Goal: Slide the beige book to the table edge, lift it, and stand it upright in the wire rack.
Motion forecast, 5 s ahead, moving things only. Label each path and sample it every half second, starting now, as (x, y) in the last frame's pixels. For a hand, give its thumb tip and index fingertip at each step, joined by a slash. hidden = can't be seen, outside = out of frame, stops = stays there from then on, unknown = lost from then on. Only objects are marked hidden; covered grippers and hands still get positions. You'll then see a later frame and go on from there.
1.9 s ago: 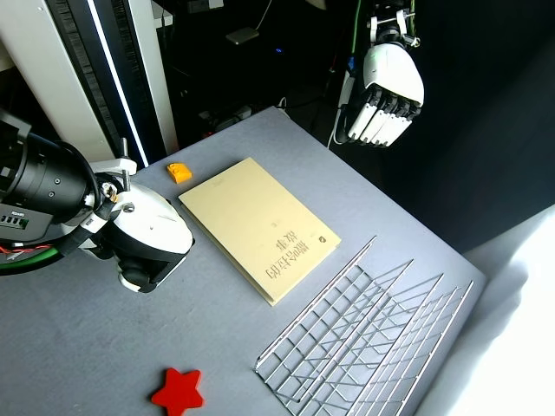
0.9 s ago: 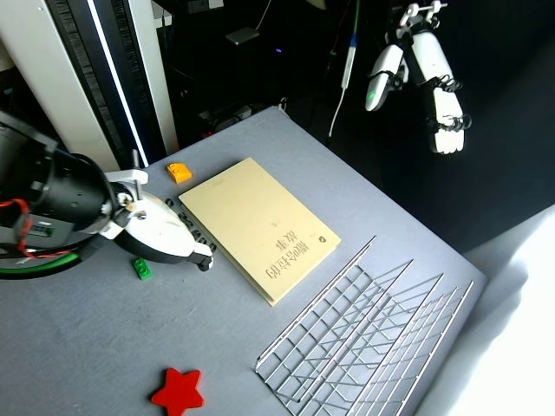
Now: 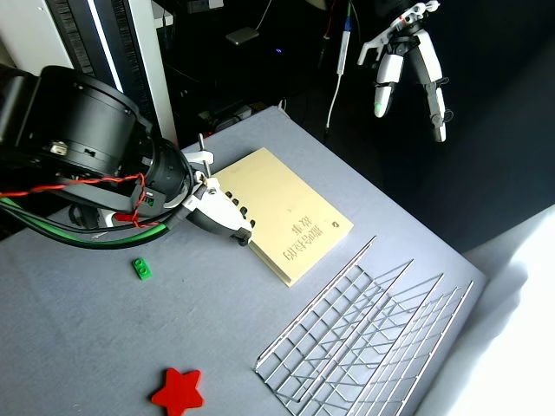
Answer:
beige book: (276, 213) (294, 199) (310, 184) (317, 176) (323, 169) (327, 166) (331, 162) stops
left robot hand: (196, 201)/(222, 199) (221, 186)/(245, 185) (245, 170)/(265, 171) (253, 161)/(273, 162) (260, 154)/(279, 154) (264, 152)/(283, 152) (270, 148)/(288, 149) (271, 146)/(289, 148) (264, 153)/(284, 154) (234, 183)/(267, 192) (205, 211)/(249, 226)
right robot hand: (379, 115)/(438, 140) (381, 115)/(422, 141) (386, 117)/(414, 145) (383, 125)/(406, 151) (384, 129)/(403, 155) (388, 128)/(408, 155) (390, 127)/(412, 155) (387, 134)/(408, 158) (383, 140)/(402, 161) (373, 150)/(393, 169) (366, 159)/(384, 174)

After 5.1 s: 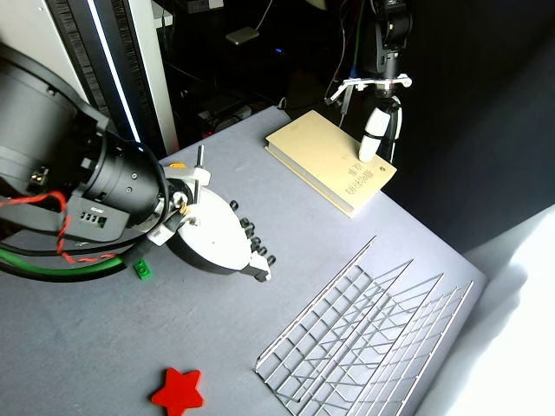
beige book: (331, 161) (330, 162) (330, 162) (330, 162) (337, 160) (353, 158) (402, 152) (452, 147) (484, 129) (482, 102) (454, 109)
left robot hand: (199, 217)/(245, 232) (198, 236)/(248, 268) (184, 224)/(232, 263) (160, 220)/(209, 271) (148, 222)/(199, 277) (139, 223)/(190, 282) (135, 226)/(185, 285) (131, 228)/(180, 289) (127, 231)/(175, 293) (124, 235)/(172, 297) (122, 236)/(171, 297)
right robot hand: (364, 160)/(382, 175) (363, 162)/(381, 176) (363, 163)/(381, 176) (361, 161)/(379, 176) (367, 160)/(388, 175) (380, 155)/(404, 170) (418, 140)/(453, 150) (457, 124)/(502, 129) (483, 97)/(528, 98) (490, 60)/(524, 55) (486, 48)/(526, 29)

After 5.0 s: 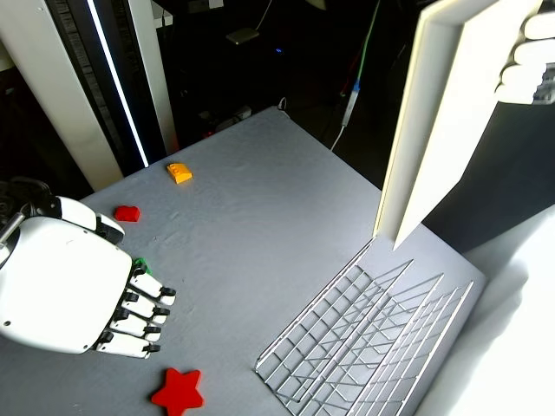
beige book: (454, 109) (437, 133) (418, 156) (404, 181) (402, 201) (406, 219) (403, 239) (387, 253) (374, 263) (373, 266) (374, 270)
left robot hand: (122, 236)/(171, 297) (124, 235)/(171, 296) (123, 236)/(170, 297) (124, 247)/(175, 308) (133, 259)/(182, 326) (143, 267)/(189, 337) (142, 268)/(184, 339) (138, 267)/(181, 338) (134, 265)/(176, 336) (127, 263)/(170, 332) (117, 261)/(161, 328)
right robot hand: (486, 48)/(526, 29) (475, 83)/(515, 73) (456, 106)/(494, 99) (440, 133)/(479, 129) (435, 156)/(476, 155) (431, 177)/(480, 178) (415, 200)/(471, 204) (396, 216)/(447, 223) (382, 225)/(432, 233) (381, 225)/(433, 242) (383, 219)/(438, 261)

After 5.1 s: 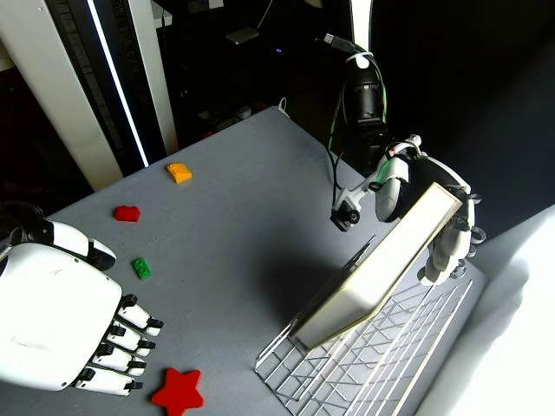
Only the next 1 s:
right robot hand: (383, 218)/(439, 264) (388, 172)/(490, 270) (408, 146)/(496, 220)

